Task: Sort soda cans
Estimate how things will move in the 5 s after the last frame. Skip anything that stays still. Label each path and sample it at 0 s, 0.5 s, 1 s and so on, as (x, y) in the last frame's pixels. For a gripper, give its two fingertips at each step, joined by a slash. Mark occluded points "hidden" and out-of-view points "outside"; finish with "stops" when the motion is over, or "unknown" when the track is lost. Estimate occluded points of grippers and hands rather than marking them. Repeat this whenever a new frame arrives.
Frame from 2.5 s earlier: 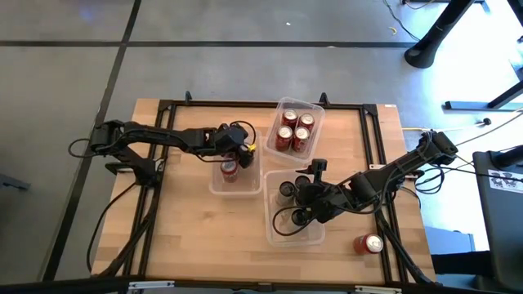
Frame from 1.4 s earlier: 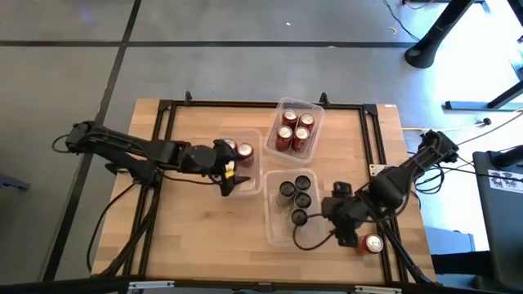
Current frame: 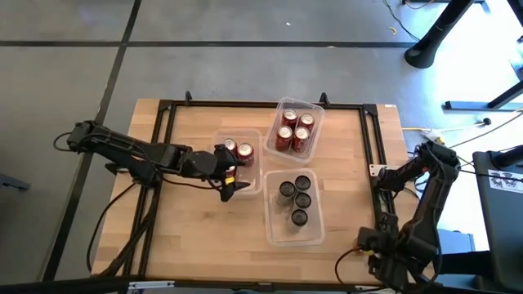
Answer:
red soda can: hidden hidden hidden hidden hidden (322, 239) (306, 218) (279, 184) (263, 169) (254, 168) (250, 167)
robot's left gripper: (246, 165)/(250, 184) (246, 165)/(250, 184) (246, 165)/(250, 184) (246, 165)/(250, 184) (246, 165)/(250, 184) (245, 167)/(250, 185) (245, 168)/(250, 185) (247, 166)/(249, 173) (248, 166)/(248, 167) (245, 167)/(245, 168) (242, 169)/(242, 170)
robot's right gripper: (371, 255)/(375, 233) (371, 250)/(375, 228) (369, 255)/(373, 235) (370, 250)/(374, 231) (369, 255)/(373, 238) (346, 261)/(347, 241) (310, 211)/(312, 191) (285, 181)/(287, 162) (267, 178)/(268, 160) (261, 177)/(261, 159) (247, 171)/(249, 153)

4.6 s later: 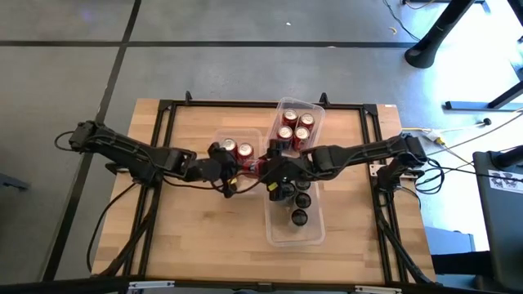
red soda can: (253, 168) (249, 167) (246, 166) (245, 167) (246, 172) (246, 176) (247, 178) (247, 178) (247, 178) (247, 177) (246, 171)
robot's left gripper: (244, 168)/(244, 168) (241, 170)/(241, 170) (228, 169)/(228, 169) (226, 167)/(226, 167) (227, 168)/(227, 168) (227, 168)/(227, 168) (227, 167)/(227, 168) (236, 185)/(236, 185) (244, 217)/(244, 217) (247, 207)/(247, 207) (249, 188)/(249, 188)
robot's right gripper: (259, 177)/(259, 159) (246, 171)/(248, 153) (246, 169)/(248, 152) (247, 173)/(249, 157) (244, 178)/(246, 163) (243, 179)/(246, 160) (254, 182)/(255, 161) (302, 211)/(301, 194) (325, 206)/(325, 205) (328, 203)/(328, 202) (327, 202)/(327, 202)

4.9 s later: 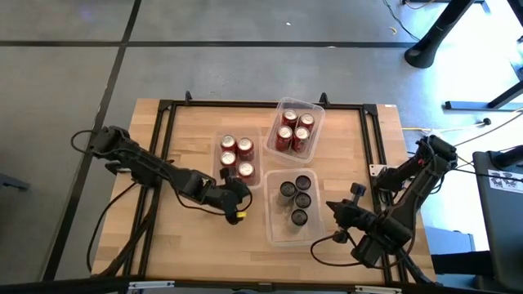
red soda can: (247, 174) (245, 158) (242, 139) (241, 131) stops
red soda can: (229, 163) (228, 148) (226, 130) (226, 122) stops
red soda can: (229, 147) (228, 132) (226, 116) (226, 109) stops
red soda can: (246, 149) (244, 135) (242, 118) (242, 110) stops
clear plastic bin: (237, 158) (235, 143) (234, 125) (234, 117) stops
clear plastic bin: (294, 131) (294, 131) (294, 131) (294, 131) (294, 131) (294, 131) (292, 130) (288, 128) (284, 125) stops
red soda can: (289, 121) (289, 121) (289, 121) (289, 121) (289, 121) (289, 121) (287, 120) (282, 118) (277, 116) stops
red soda can: (306, 125) (306, 125) (306, 125) (306, 125) (306, 125) (306, 125) (304, 124) (298, 120) (293, 117) stops
red soda can: (284, 138) (284, 138) (284, 138) (284, 138) (284, 138) (284, 138) (282, 137) (278, 136) (274, 134) stops
red soda can: (301, 140) (301, 140) (301, 140) (301, 140) (301, 140) (301, 140) (299, 138) (295, 136) (290, 133) stops
robot's left gripper: (250, 192)/(250, 192) (249, 174)/(249, 174) (238, 159)/(238, 159) (238, 147)/(238, 147) (248, 163)/(248, 163) (240, 168)/(240, 168) (244, 169)/(244, 169) stops
robot's right gripper: (327, 202)/(327, 202) (326, 202)/(326, 202) (326, 202)/(326, 202) (326, 201)/(326, 201) (325, 181)/(325, 181) (332, 146)/(332, 146) (322, 133)/(322, 133) (314, 121)/(314, 121) (305, 110)/(305, 110) (307, 127)/(307, 127) (296, 158)/(296, 158)

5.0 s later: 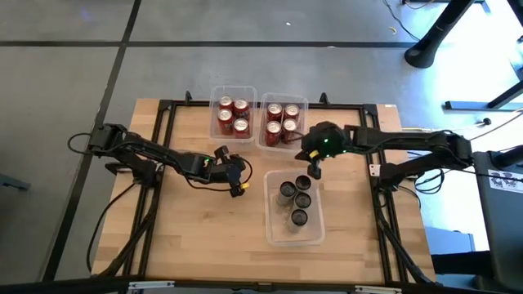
red soda can: (291, 116) (288, 112) (287, 109) stops
red soda can: (288, 131) (287, 126) (286, 123) stops
clear plastic bin: (293, 207) (293, 207) (293, 207) (294, 207) (297, 205) (302, 201) (312, 197) (318, 197) (320, 197) stops
silver can with black top: (285, 194) (285, 194) (285, 194) (286, 193) (292, 191) (299, 187) (310, 183) (315, 183) stops
silver can with black top: (301, 187) (301, 187) (301, 187) (302, 187) (307, 186) (315, 184) (327, 182) (331, 182) stops
silver can with black top: (301, 203) (301, 203) (301, 203) (301, 203) (305, 202) (310, 199) (321, 196) (326, 196) stops
silver can with black top: (297, 220) (297, 220) (297, 220) (297, 220) (299, 218) (302, 214) (313, 210) (318, 211) (320, 212) (320, 212) (321, 207)
robot's left gripper: (245, 169)/(245, 169) (245, 169)/(245, 169) (245, 169)/(245, 169) (256, 193)/(256, 193) (268, 201)/(268, 201) (283, 184)/(283, 184) (293, 180)/(293, 180) (296, 183)/(296, 183) (263, 183)/(263, 183) (258, 187)/(258, 187) (258, 184)/(258, 184)
robot's right gripper: (296, 158)/(296, 158) (295, 149)/(295, 149) (297, 147)/(297, 147) (329, 186)/(329, 186) (325, 207)/(325, 207) (329, 193)/(329, 193) (342, 181)/(342, 181) (348, 190)/(348, 190) (318, 237)/(318, 237) (309, 243)/(309, 243) (316, 233)/(316, 233)

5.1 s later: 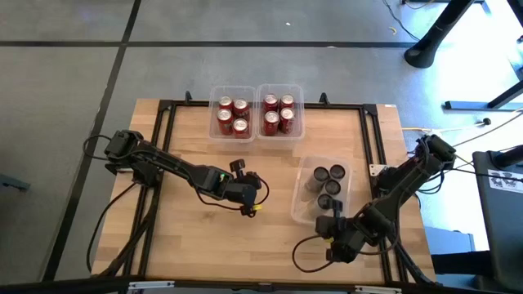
clear plastic bin: (321, 193) (324, 171) (328, 157) (332, 138) (329, 124) (328, 117) stops
silver can with black top: (317, 180) (320, 159) (323, 147) (324, 130) (322, 115) (321, 109) stops
silver can with black top: (333, 177) (335, 156) (337, 143) (337, 124) (335, 110) (333, 104) stops
silver can with black top: (328, 192) (332, 170) (335, 156) (337, 138) (335, 122) (333, 116) stops
silver can with black top: (321, 206) (325, 184) (330, 170) (334, 151) (332, 134) (330, 127) stops
robot's left gripper: (258, 184)/(258, 184) (258, 184)/(258, 184) (258, 184)/(258, 184) (260, 185)/(260, 185) (261, 185)/(261, 185) (261, 182)/(261, 182) (255, 171)/(255, 171) (238, 149)/(238, 149) (227, 150)/(227, 150) (221, 160)/(221, 160) (221, 161)/(221, 161)
robot's right gripper: (316, 229)/(316, 229) (323, 202)/(323, 202) (328, 191)/(328, 191) (342, 166)/(342, 166) (338, 148)/(338, 148) (335, 142)/(335, 142) (334, 147)/(334, 147) (337, 147)/(337, 147) (339, 154)/(339, 154) (331, 159)/(331, 159) (326, 165)/(326, 165)

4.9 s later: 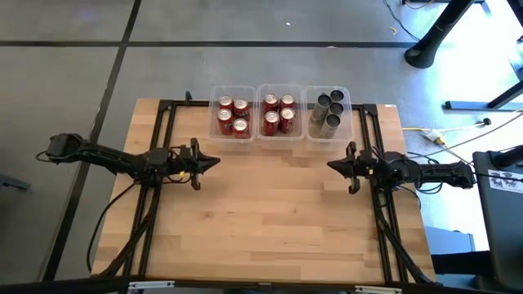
robot's left gripper: (221, 161)/(221, 161) (221, 162)/(221, 162) (217, 155)/(217, 155) (213, 147)/(213, 147) (218, 162)/(218, 162) (218, 163)/(218, 163) (210, 161)/(210, 161) stops

